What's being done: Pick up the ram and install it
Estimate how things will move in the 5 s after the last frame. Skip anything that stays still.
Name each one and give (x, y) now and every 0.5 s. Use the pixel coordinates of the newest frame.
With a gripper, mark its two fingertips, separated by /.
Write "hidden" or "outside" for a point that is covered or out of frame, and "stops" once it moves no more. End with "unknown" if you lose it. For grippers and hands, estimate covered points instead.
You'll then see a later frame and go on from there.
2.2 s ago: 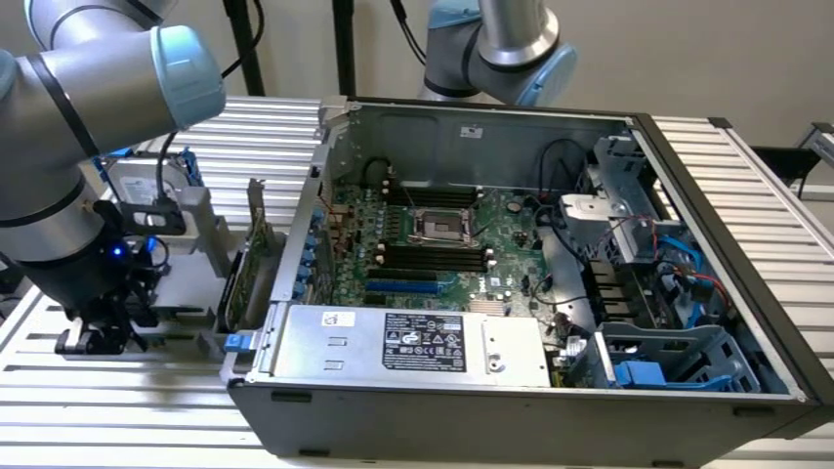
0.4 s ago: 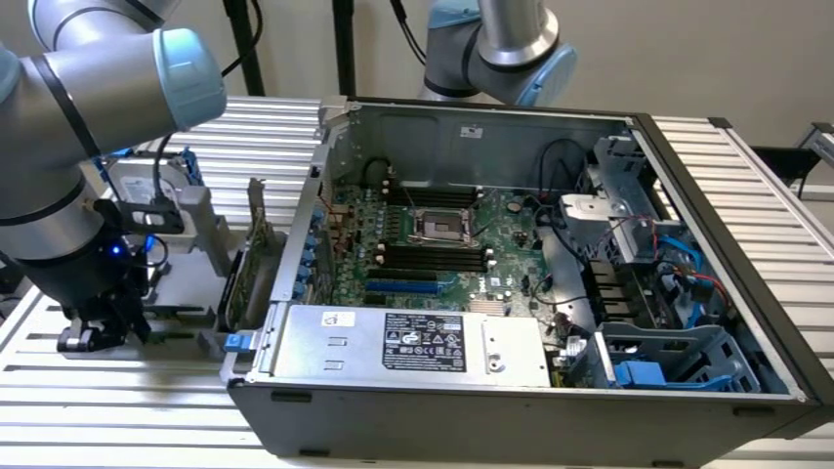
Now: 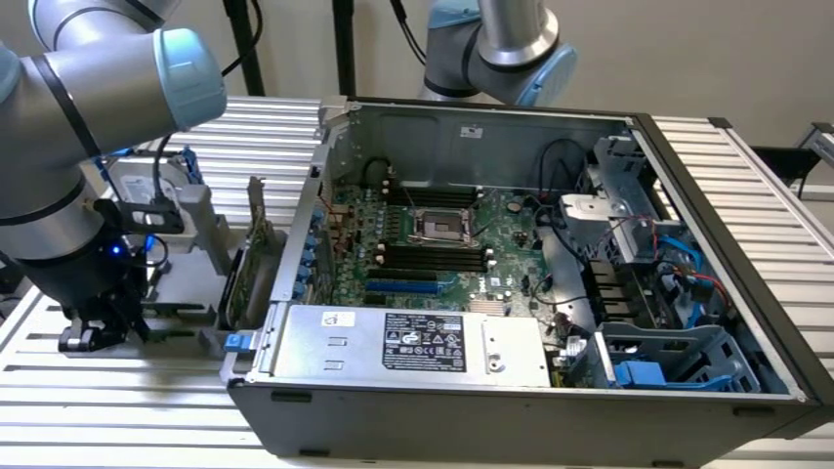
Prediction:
green RAM stick: (134, 336) (134, 336) (134, 336) (134, 336) (133, 335) (131, 332) (125, 326) (118, 316) (110, 305) (104, 291) (101, 277)
gripper: (139, 334)/(136, 340) (138, 336)/(136, 339) (138, 336)/(136, 339) (138, 336)/(136, 339) (138, 336)/(136, 339) (136, 334)/(134, 336) (131, 327)/(129, 330) (122, 316)/(121, 319) (114, 304)/(113, 307) (107, 291)/(105, 294) (102, 277)/(100, 280)

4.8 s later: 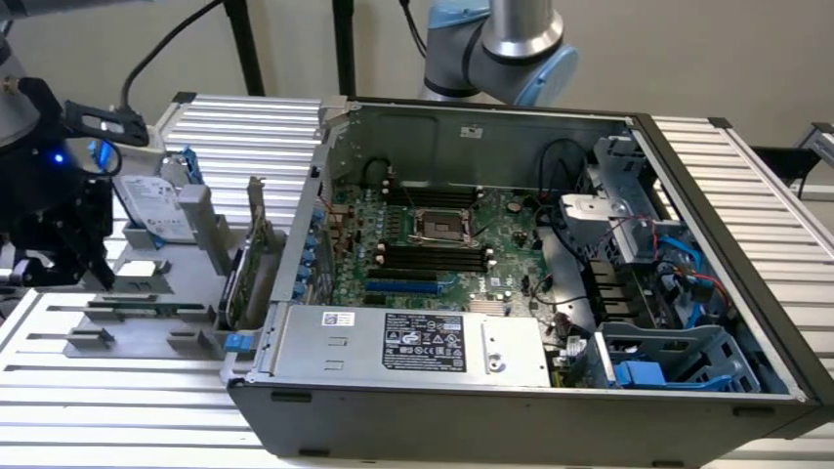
green RAM stick: (100, 283) (101, 270) (107, 257) (122, 244) (140, 232) (163, 223) (186, 213) (209, 204) (235, 198) (265, 197) (293, 197)
gripper: (104, 283)/(102, 286) (103, 269)/(101, 272) (111, 255)/(109, 259) (126, 243)/(124, 246) (145, 230)/(143, 233) (167, 217)/(165, 220) (190, 204)/(188, 207) (216, 197)/(215, 200) (243, 194)/(242, 197) (271, 193)/(270, 196) (299, 193)/(298, 196)

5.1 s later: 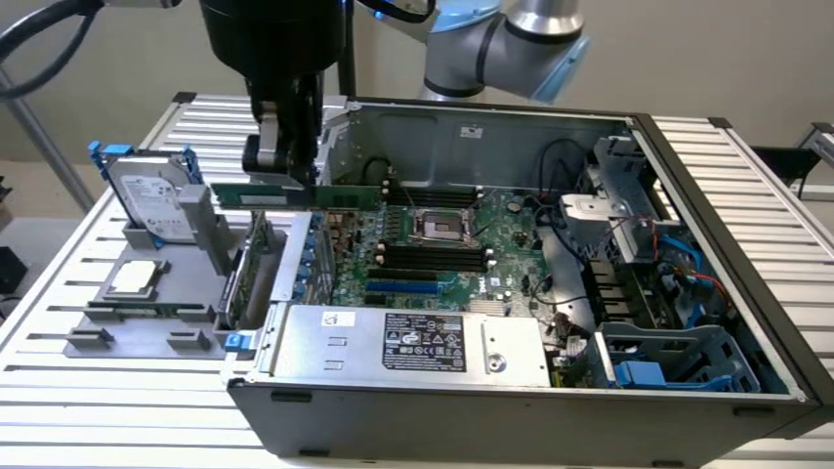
green RAM stick: (298, 197) (324, 197) (352, 197) (381, 195) (403, 188) (414, 177) (421, 167) (429, 164) (436, 160) (441, 158) (443, 158)
gripper: (304, 193)/(304, 197) (332, 194)/(331, 197) (360, 194)/(359, 197) (387, 193)/(387, 196) (410, 187)/(410, 190) (419, 176)/(419, 178) (425, 163)/(425, 166) (429, 153)/(430, 156) (438, 153)/(438, 155) (446, 156)/(446, 159) (447, 156)/(447, 158)

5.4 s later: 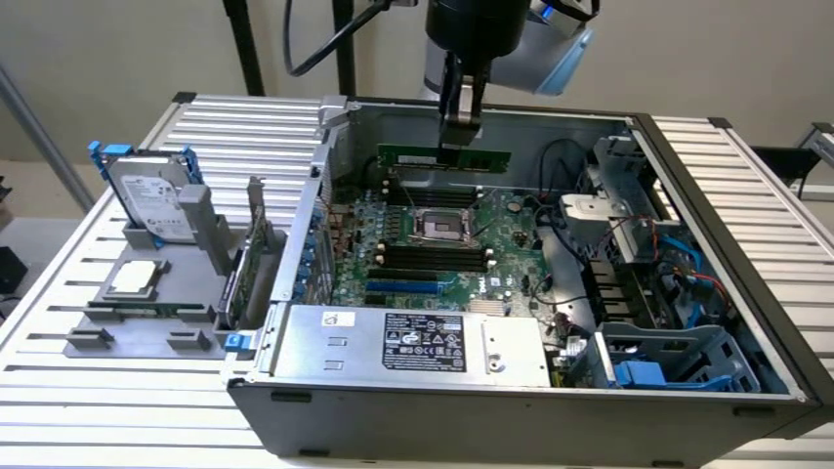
green RAM stick: (444, 159) (444, 159) (443, 159) (442, 159) (442, 159) (441, 159) (439, 162) (438, 168) (437, 174) (437, 182) (438, 191)
gripper: (447, 156)/(447, 158) (447, 156)/(447, 158) (447, 156)/(447, 158) (447, 156)/(447, 159) (445, 157)/(445, 159) (443, 155)/(443, 158) (441, 159)/(441, 161) (441, 166)/(441, 168) (440, 172)/(440, 174) (439, 179)/(439, 181) (438, 190)/(438, 192)

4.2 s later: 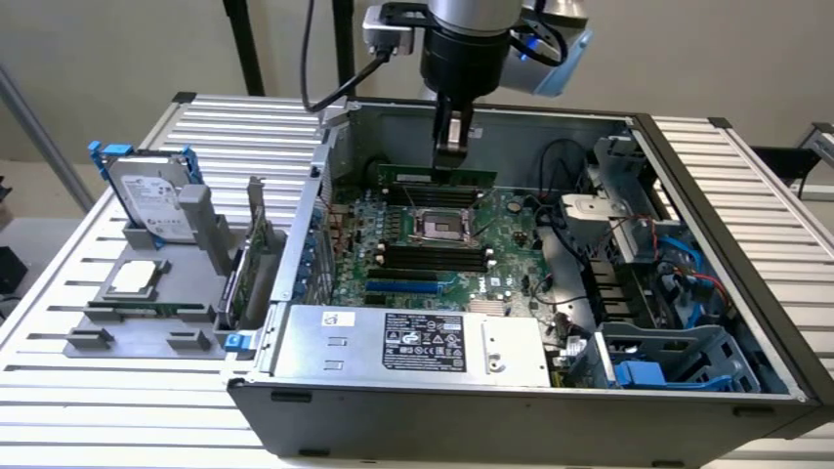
green RAM stick: (437, 176) (438, 185) (439, 195) (440, 204) (441, 214) (442, 221) (441, 227) (441, 233) (440, 238) (440, 243) (439, 247)
gripper: (439, 174)/(439, 177) (439, 183)/(439, 185) (438, 194)/(438, 197) (439, 205)/(439, 207) (443, 213)/(443, 215) (445, 218)/(445, 221) (445, 224)/(445, 226) (445, 229)/(445, 231) (444, 234)/(444, 237) (443, 239)/(443, 242) (442, 244)/(442, 246)

